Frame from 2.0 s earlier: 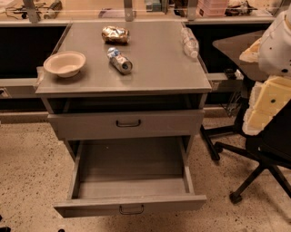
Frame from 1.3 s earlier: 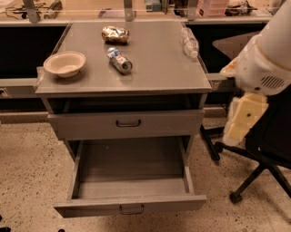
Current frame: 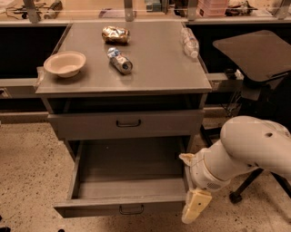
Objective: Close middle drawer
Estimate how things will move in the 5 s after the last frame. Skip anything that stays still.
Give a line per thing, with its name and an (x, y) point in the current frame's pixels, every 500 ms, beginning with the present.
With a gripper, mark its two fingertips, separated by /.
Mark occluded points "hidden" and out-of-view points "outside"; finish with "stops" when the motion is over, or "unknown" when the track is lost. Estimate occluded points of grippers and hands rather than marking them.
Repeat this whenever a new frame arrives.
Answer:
robot gripper: (180, 156)/(186, 221) (170, 165)/(175, 216) (160, 175)/(164, 211) (154, 183)/(157, 206) (155, 190)/(157, 201) (156, 196)/(156, 200) (156, 203)/(156, 207) (156, 208)/(157, 212) stops

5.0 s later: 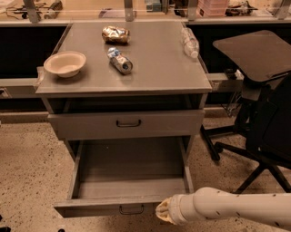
grey drawer with black handle: (131, 175) (131, 173) (131, 172) (131, 171) (131, 171) (131, 164) (131, 162) stops
robot gripper: (156, 209)/(156, 213) (157, 206)/(157, 210) (157, 205)/(158, 209) (157, 204)/(157, 213) (158, 201)/(157, 225) (160, 191)/(160, 230) (161, 187)/(158, 227) (149, 202)/(149, 215) (143, 211)/(143, 215) (139, 215)/(139, 218) (135, 215)/(135, 218)

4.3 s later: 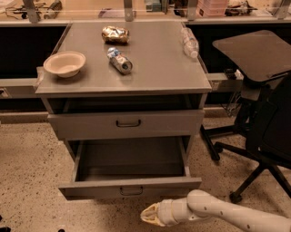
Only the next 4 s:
grey drawer with black handle: (131, 162) (131, 162) (131, 162) (131, 162) (131, 158) (131, 152) (130, 145) (130, 142) (130, 140)
robot gripper: (141, 214)/(141, 217) (136, 215)/(136, 218) (131, 216)/(132, 219) (127, 216)/(128, 219) (124, 210)/(124, 212) (120, 201)/(120, 203) (116, 190)/(116, 193) (117, 185)/(117, 188) (118, 182)/(119, 184)

